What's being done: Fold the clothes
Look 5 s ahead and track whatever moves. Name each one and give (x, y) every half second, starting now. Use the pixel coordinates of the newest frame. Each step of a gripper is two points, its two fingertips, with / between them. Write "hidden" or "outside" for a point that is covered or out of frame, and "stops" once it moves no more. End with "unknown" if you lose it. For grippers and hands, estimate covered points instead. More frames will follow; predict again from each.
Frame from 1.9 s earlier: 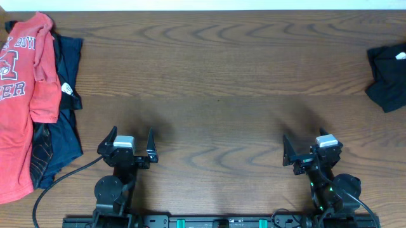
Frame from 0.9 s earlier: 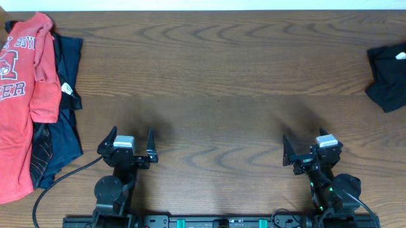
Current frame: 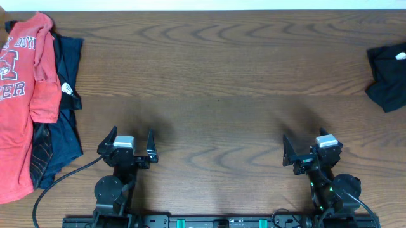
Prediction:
robot's left gripper: (118, 127)/(152, 129) (118, 128)/(152, 130) (114, 113)/(147, 110) (126, 98)/(159, 97) (103, 95)/(132, 86) (44, 107)/(68, 87) (32, 115)/(49, 95) (14, 95)/(32, 75) (16, 113)/(33, 94) (16, 118)/(31, 99) (32, 113)/(37, 107)

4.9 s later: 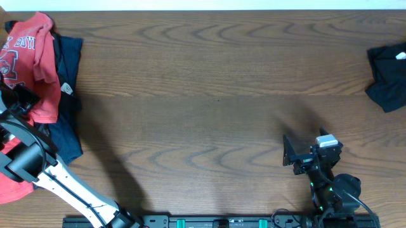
red printed T-shirt: (20, 103) (20, 102) (40, 91) (100, 78) (171, 71) (191, 76) (203, 81) (206, 81) stops
robot's left gripper: (29, 117)/(40, 104) (35, 110)/(35, 110) (31, 66)/(32, 65) (124, 36)/(124, 35) (173, 37)/(173, 37) (218, 58)/(219, 58) (210, 60)/(233, 60) (168, 59)/(189, 54) (165, 67)/(182, 64) (188, 101)/(202, 101) (200, 108)/(218, 108)
robot's right gripper: (284, 136)/(317, 129) (284, 136)/(317, 129) (284, 136)/(317, 129) (284, 136)/(317, 129) (284, 136)/(317, 129) (284, 136)/(317, 129) (285, 135)/(319, 128) (288, 127)/(323, 120) (266, 103)/(293, 96) (277, 106)/(304, 102) (272, 111)/(297, 107)

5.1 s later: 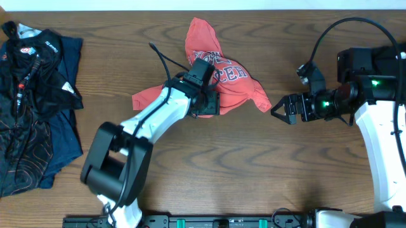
red printed T-shirt: (206, 81) (206, 80) (202, 76) (195, 73) (180, 81) (177, 82) (175, 82) (182, 79) (223, 89) (253, 82) (252, 78)
robot's left gripper: (199, 108)/(217, 108) (202, 106)/(202, 106) (194, 63)/(195, 63) (159, 49)/(160, 49) (111, 48)/(128, 40) (111, 53)/(130, 44) (113, 58)/(130, 50) (113, 58)/(130, 51) (129, 71)/(146, 65) (168, 96)/(183, 93) (189, 105)/(202, 103)
robot's right gripper: (272, 113)/(296, 109) (267, 116)/(291, 110) (267, 106)/(291, 98) (254, 111)/(269, 107) (235, 114)/(251, 107) (226, 134)/(241, 128) (228, 126)/(228, 126) (241, 74)/(241, 74) (274, 29)/(274, 29) (286, 17)/(286, 17) outside

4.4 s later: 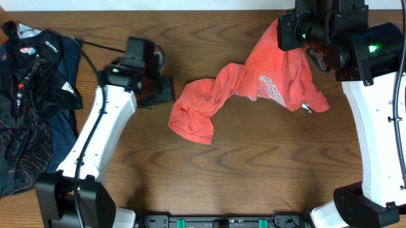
red printed T-shirt: (254, 83) (252, 79) (250, 75) (242, 71) (220, 69) (227, 70) (228, 71) (227, 71) (226, 71) (226, 72) (234, 67)
robot's left gripper: (161, 96)/(176, 93) (187, 101)/(201, 99) (203, 98)/(205, 98) (155, 55)/(156, 55) (144, 72)/(150, 68) (161, 111)/(171, 106) (149, 136)/(164, 127) (151, 139)/(166, 127) (151, 137)/(166, 125) (159, 123)/(159, 122) (128, 73)/(128, 72)
robot's right gripper: (284, 21)/(284, 21) outside outside (290, 9)/(290, 9) (290, 10)/(290, 10) (316, 12)/(316, 12) (320, 15)/(320, 15) (318, 16)/(318, 16) (316, 16)/(316, 16) (315, 20)/(315, 20) (318, 16)/(318, 16)

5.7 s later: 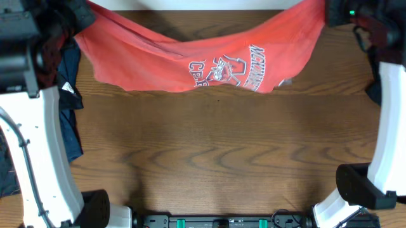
red printed T-shirt: (203, 56) (197, 68) (194, 114) (220, 117) (244, 119) (209, 73) (232, 5) (225, 29) (214, 49) (214, 50) (214, 56)
robot's left gripper: (76, 4)/(77, 3) (44, 30)/(45, 29) (39, 72)/(40, 72) (49, 59)/(50, 59) (61, 61)/(62, 61) outside outside (120, 37)/(120, 36) (127, 63)/(128, 62) (125, 69)/(126, 68) (133, 96)/(134, 95)
robot's right gripper: outside (346, 15)/(346, 15) outside outside outside outside outside (333, 13)/(333, 13) (313, 33)/(313, 33) (309, 48)/(309, 48) (311, 68)/(311, 68)

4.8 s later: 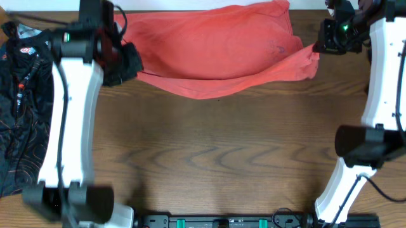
red printed T-shirt: (214, 51) (214, 65) (214, 74) (215, 79) (216, 85) (218, 91) (217, 98) (216, 102) (215, 102) (214, 100) (214, 96)
robot's left gripper: (133, 74)/(134, 74) (136, 113)/(136, 113) (143, 145)/(144, 145) (133, 148)/(133, 148) (120, 143)/(120, 143) (121, 151)/(121, 150) (123, 156)/(123, 155) (123, 167)/(123, 167) (125, 162)/(126, 162) (125, 152)/(126, 151) (124, 145)/(124, 144)
robot's right gripper: (313, 52)/(313, 52) (302, 104)/(302, 104) (292, 145)/(292, 145) (320, 140)/(320, 140) (338, 142)/(338, 142) (332, 158)/(332, 158) (322, 173)/(322, 173) (323, 175)/(323, 175) (326, 164)/(326, 164) (321, 141)/(321, 141) (317, 115)/(317, 115)

